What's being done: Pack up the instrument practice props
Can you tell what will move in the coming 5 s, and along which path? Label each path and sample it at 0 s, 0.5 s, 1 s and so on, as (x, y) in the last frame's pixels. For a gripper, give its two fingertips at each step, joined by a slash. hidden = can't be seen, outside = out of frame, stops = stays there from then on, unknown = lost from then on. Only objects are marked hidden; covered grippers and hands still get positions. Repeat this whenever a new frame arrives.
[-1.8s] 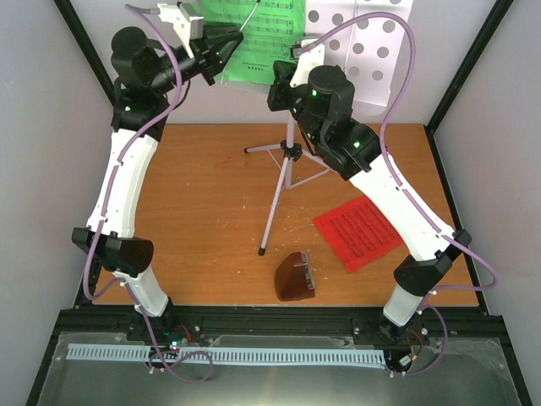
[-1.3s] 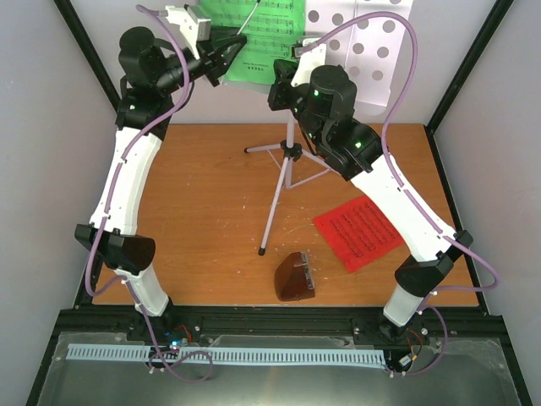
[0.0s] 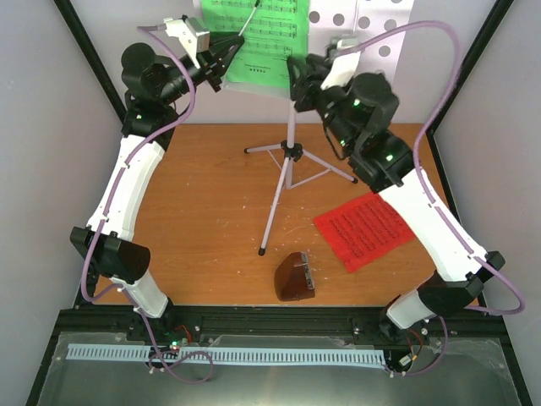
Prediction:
green sheet music: (256, 32) (258, 33) (256, 33) (249, 33) (277, 37) (331, 41) (378, 49) (356, 113) (331, 189) (362, 205) (370, 218)
robot's left gripper: (242, 38)/(243, 39) (244, 39)/(245, 40) (244, 39)/(245, 40) (244, 40)/(245, 41) (242, 41)/(243, 42) (240, 39)/(241, 39) (236, 33)/(246, 45) (211, 69)/(234, 95) (204, 147)/(229, 155) (187, 160)/(216, 164) (182, 161)/(213, 166)
robot's right gripper: (290, 60)/(308, 58) (291, 51)/(315, 51) (281, 57)/(299, 57) (276, 49)/(279, 48) (292, 63)/(293, 63) (365, 54)/(365, 54) (378, 77)/(379, 77) (350, 166)/(351, 166) (356, 204)/(356, 204) (379, 218)/(379, 219) (374, 238)/(374, 238)

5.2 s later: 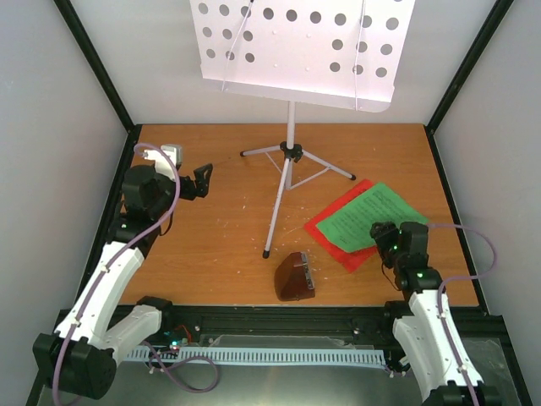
robot's left gripper: (179, 161)/(210, 166) (188, 156)/(217, 163) (190, 149)/(219, 157) (185, 152)/(215, 159) (185, 152)/(215, 159) (185, 152)/(215, 159) (186, 152)/(216, 160) (187, 153)/(217, 161) stops
robot's right gripper: (376, 224)/(384, 242) (389, 186)/(407, 204) (306, 162)/(319, 162) (295, 160)/(303, 160) (297, 158)/(299, 158) (296, 158)/(298, 157) (298, 159)/(300, 157) (293, 163)/(312, 149) (300, 163)/(320, 163) (307, 147)/(316, 163) (299, 151)/(304, 167)

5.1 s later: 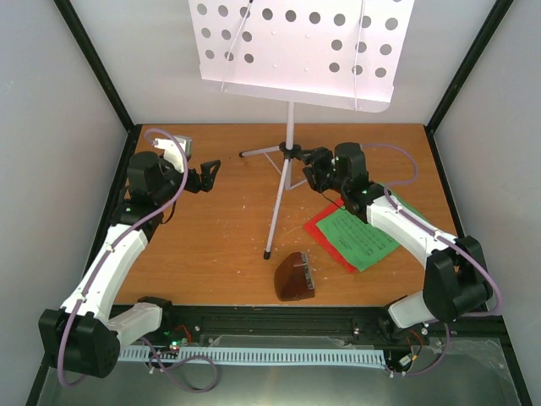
robot's right gripper: (299, 152)/(303, 167) (300, 155)/(303, 167) (297, 153)/(298, 163) (297, 155)/(297, 156) (299, 153)/(300, 166) (297, 153)/(298, 163) (297, 152)/(297, 160) stops

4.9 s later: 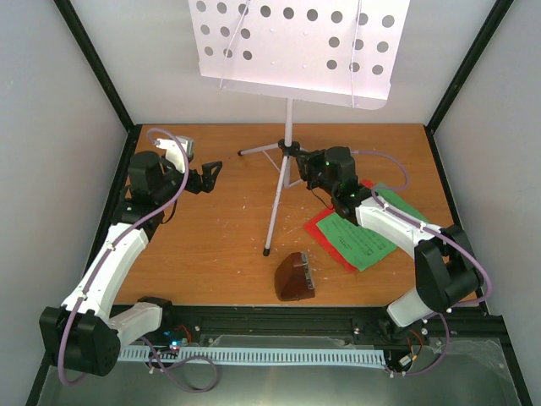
pale pink tripod music stand: (294, 100) (294, 101) (294, 102) (296, 104) (298, 106) (298, 106) (298, 106) (296, 106) (296, 106) (295, 106) (277, 110)
robot's left gripper: (192, 155)/(220, 164) (192, 155)/(221, 164) (194, 156)/(222, 164) (195, 157)/(223, 165) (200, 160)/(226, 167) (231, 175)/(249, 179) (276, 197)/(286, 202) (284, 190)/(291, 194) (286, 185)/(290, 189) (287, 185)/(289, 187) (277, 183)/(279, 185)
robot's right gripper: (297, 152)/(297, 157) (297, 152)/(298, 154) (295, 157)/(297, 157) (297, 161)/(299, 159) (313, 169)/(342, 156) (339, 147)/(359, 141) (304, 126)/(314, 112) (286, 114)/(292, 101) (285, 105)/(289, 90) (283, 104)/(284, 99) (269, 112)/(270, 107)

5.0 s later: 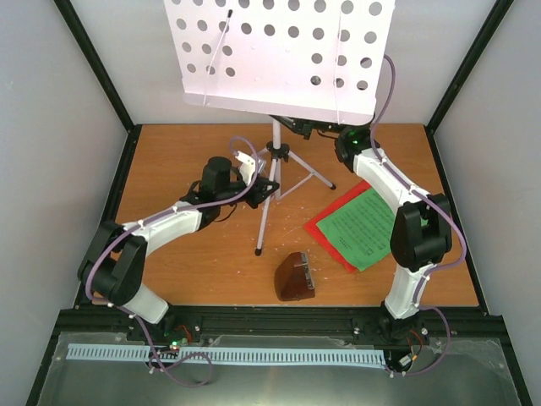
pale pink tripod music stand: (278, 110) (271, 114) (272, 116) (274, 119) (272, 123) (266, 125) (268, 126) (275, 123) (286, 118) (284, 139) (282, 161)
robot's left gripper: (276, 183)/(279, 185) (267, 179)/(270, 181) (265, 190)/(267, 193) (266, 194)/(268, 197) (263, 196)/(271, 207) (244, 186)/(264, 207) (261, 188)/(276, 207) (268, 189)/(278, 203) (274, 189)/(281, 200) (263, 197)/(271, 205) (251, 226)/(259, 230)
robot's right gripper: (269, 113)/(270, 107) (256, 122)/(257, 114) (256, 138)/(258, 132) (258, 146)/(261, 141) (256, 151)/(258, 145) (253, 155)/(255, 149) (255, 155)/(257, 149) (258, 154)/(261, 148) (266, 148)/(270, 143) (278, 139)/(283, 137) (272, 168)/(276, 169)

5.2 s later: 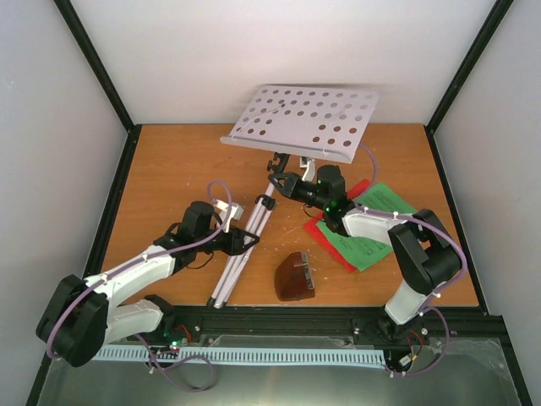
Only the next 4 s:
pale pink tripod music stand: (281, 169) (265, 178) (251, 186) (258, 192) (263, 192) (269, 192) stops
robot's left gripper: (249, 233)/(257, 237) (248, 241)/(256, 240) (238, 245)/(247, 244) (236, 243)/(247, 245) (240, 243)/(251, 245) (246, 223)/(261, 228) (257, 178)/(280, 187) (150, 165)/(174, 157) (126, 210)/(152, 197)
robot's right gripper: (271, 177)/(275, 178) (281, 180)/(289, 180) (288, 186)/(300, 185) (314, 174)/(342, 169) (324, 179)/(355, 175) (324, 180)/(354, 176) (313, 153)/(344, 145) (392, 161)/(424, 171) (388, 189)/(418, 197)

